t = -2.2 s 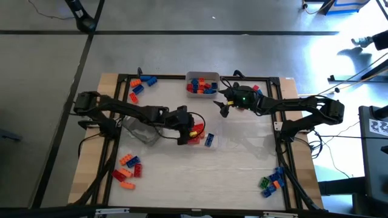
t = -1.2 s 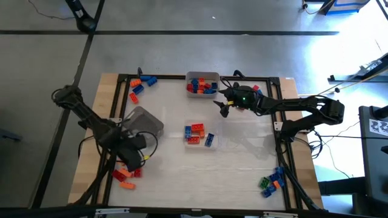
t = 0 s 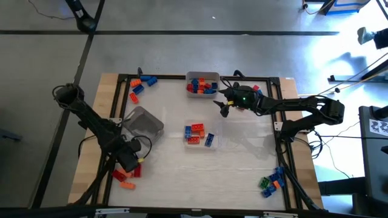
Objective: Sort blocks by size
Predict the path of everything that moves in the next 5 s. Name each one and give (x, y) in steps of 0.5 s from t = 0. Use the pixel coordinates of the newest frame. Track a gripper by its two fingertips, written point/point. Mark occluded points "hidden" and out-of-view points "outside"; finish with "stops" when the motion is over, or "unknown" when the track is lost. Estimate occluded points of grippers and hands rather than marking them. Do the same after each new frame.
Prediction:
long blue brick: hidden (144, 156) (144, 156) (144, 157) (144, 156) (150, 150) (165, 140) (182, 133) (194, 133) (197, 134) (197, 134)
robot's left gripper: (130, 152)/(133, 159) (141, 147)/(143, 155) (143, 154)/(144, 162) (142, 153)/(144, 160) (141, 152)/(143, 160) (143, 154)/(144, 159) (162, 144)/(162, 149) (182, 131)/(183, 137) (193, 129)/(194, 135) (190, 124)/(191, 132) (181, 126)/(182, 134)
robot's right gripper: (213, 101)/(219, 91) (213, 101)/(219, 91) (213, 101)/(219, 91) (213, 101)/(219, 91) (213, 101)/(219, 91) (213, 101)/(219, 91) (213, 101)/(219, 91) (213, 101)/(219, 91) (213, 101)/(219, 92) (219, 94)/(226, 87) (244, 88)/(254, 84)

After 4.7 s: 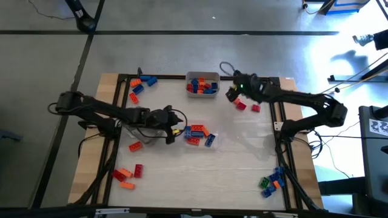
blue brick: hidden hidden (259, 95) (258, 96) (255, 97) (254, 97) (234, 95) (218, 117) (209, 130) (210, 135) (213, 142)
robot's right gripper: (230, 87)/(239, 81) (248, 91)/(258, 88) (254, 95)/(264, 92) (252, 97)/(261, 95) (254, 97)/(258, 96) (250, 97)/(254, 96) (233, 98)/(236, 96) (211, 120)/(212, 116) (208, 135)/(209, 131) (206, 136)/(207, 129) (216, 116)/(219, 107)

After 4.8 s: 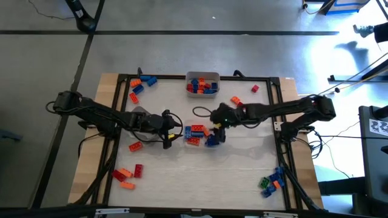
short orange brick: (235, 100) hidden (235, 100) hidden hidden (235, 100) (235, 99) (229, 103) (213, 116) (201, 128) (196, 130)
robot's left gripper: (182, 127)/(183, 135) (182, 127)/(183, 135) (182, 127)/(183, 135) (181, 127)/(182, 136) (181, 127)/(182, 136) (181, 127)/(182, 136) (181, 127)/(182, 136) (183, 124)/(183, 134) (186, 120)/(186, 130) (192, 123)/(190, 133) (197, 127)/(195, 136)
robot's right gripper: (209, 130)/(211, 120) (217, 108)/(221, 100) (225, 98)/(230, 91) (233, 96)/(241, 89) (233, 101)/(239, 95) (233, 102)/(239, 96) (234, 104)/(238, 100) (230, 102)/(233, 99) (211, 124)/(210, 120) (201, 133)/(200, 128) (196, 135)/(195, 131)

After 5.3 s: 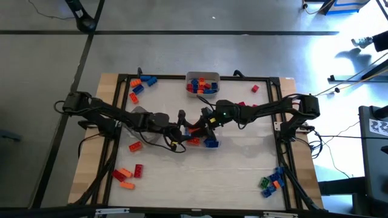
short orange brick: (194, 130) (192, 133) (186, 134) (162, 130) (149, 129) (148, 131) stops
red brick: (242, 107) (242, 107) hidden hidden hidden hidden hidden hidden (242, 107) hidden (212, 107)
robot's left gripper: (197, 129)/(194, 137) (196, 131)/(194, 136) (192, 133)/(192, 136) (163, 128)/(163, 131) (142, 127)/(144, 130) (146, 123)/(149, 129) (165, 118)/(167, 126) stops
robot's right gripper: (192, 134)/(191, 129) (191, 135)/(190, 131) (197, 138)/(194, 131) (198, 135)/(196, 127) (197, 133)/(196, 123) (196, 130)/(196, 120) (217, 103)/(224, 96) (238, 102)/(246, 98) (238, 108)/(246, 103) (239, 107)/(243, 105) (222, 108)/(225, 105)

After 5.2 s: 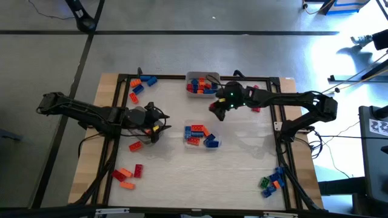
red brick: (212, 107) (197, 116) (191, 115) (190, 115) (187, 116) (185, 117) (182, 118) (177, 119) (164, 120) hidden hidden
robot's left gripper: (170, 118)/(171, 126) (178, 113)/(179, 124) (188, 114)/(189, 127) (188, 110)/(190, 122) (188, 111)/(190, 123) (189, 113)/(190, 124) (188, 113)/(190, 122) (184, 112)/(186, 121) (164, 113)/(167, 122) (144, 122)/(147, 129) (143, 120)/(148, 128)
robot's right gripper: (210, 110)/(212, 107) (194, 118)/(195, 114) (188, 118)/(188, 114) (187, 119)/(187, 115) (186, 118)/(185, 114) (180, 119)/(179, 115) (180, 118)/(179, 114) (187, 122)/(184, 113) (194, 121)/(193, 111) stops

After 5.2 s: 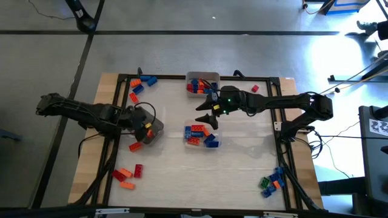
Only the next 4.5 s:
red brick: hidden (256, 108) (256, 108) (255, 109) (253, 114) (252, 121) (252, 121) (251, 122) (230, 122) (205, 122)
robot's left gripper: (145, 120)/(149, 129) (163, 119)/(165, 129) stops
robot's right gripper: (195, 119)/(196, 110) (221, 99)/(228, 90) (243, 101)/(252, 96) (248, 106)/(258, 103) (244, 112)/(253, 108) (245, 115)/(254, 111) (247, 122)/(256, 118) (248, 123)/(253, 120) (233, 121)/(237, 117) (201, 124)/(202, 119)

